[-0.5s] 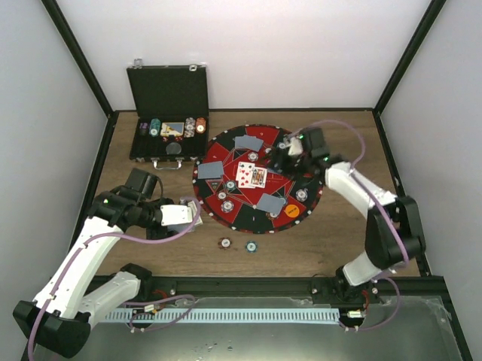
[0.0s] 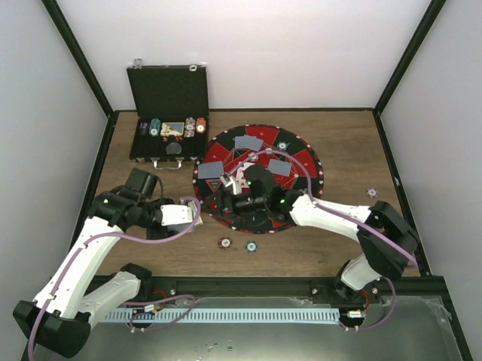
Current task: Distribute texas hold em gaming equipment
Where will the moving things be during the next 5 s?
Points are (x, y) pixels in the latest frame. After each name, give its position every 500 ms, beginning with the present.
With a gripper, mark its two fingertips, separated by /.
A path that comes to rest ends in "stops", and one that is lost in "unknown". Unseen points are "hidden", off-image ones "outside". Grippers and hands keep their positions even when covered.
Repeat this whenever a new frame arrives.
blue-backed playing card: (182, 220) (182, 220) (182, 220) (182, 220) (182, 220) (183, 219) (183, 219) (187, 219) (189, 220) (198, 216) (233, 194)
robot's right gripper: (199, 210)/(212, 215) (184, 218)/(195, 223) (180, 219)/(189, 224) (190, 219)/(196, 223) (188, 219)/(196, 224) (177, 221)/(185, 225) (186, 219)/(192, 222) (193, 217)/(200, 220) (195, 215)/(199, 217) (200, 219)/(200, 219) (234, 193)/(234, 193)

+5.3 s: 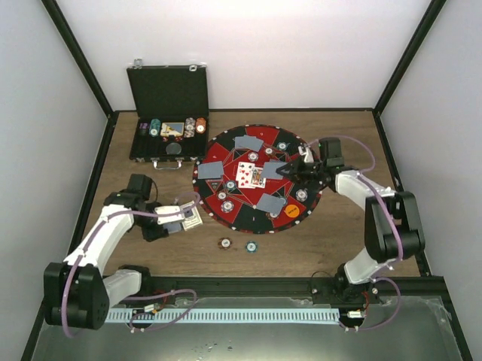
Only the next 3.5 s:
robot's left gripper: (164, 219)/(167, 235) (160, 225)/(164, 240) (160, 220)/(165, 245) (158, 196)/(168, 222) (157, 176)/(180, 187) (148, 169)/(174, 173) (137, 175)/(165, 178) (138, 161)/(165, 162)
robot's right gripper: (276, 172)/(276, 172) (282, 174)/(282, 174) (281, 170)/(286, 175) (288, 151)/(307, 162) (320, 175)/(345, 181) (329, 173)/(357, 180) (322, 167)/(349, 171) (321, 164)/(349, 167)

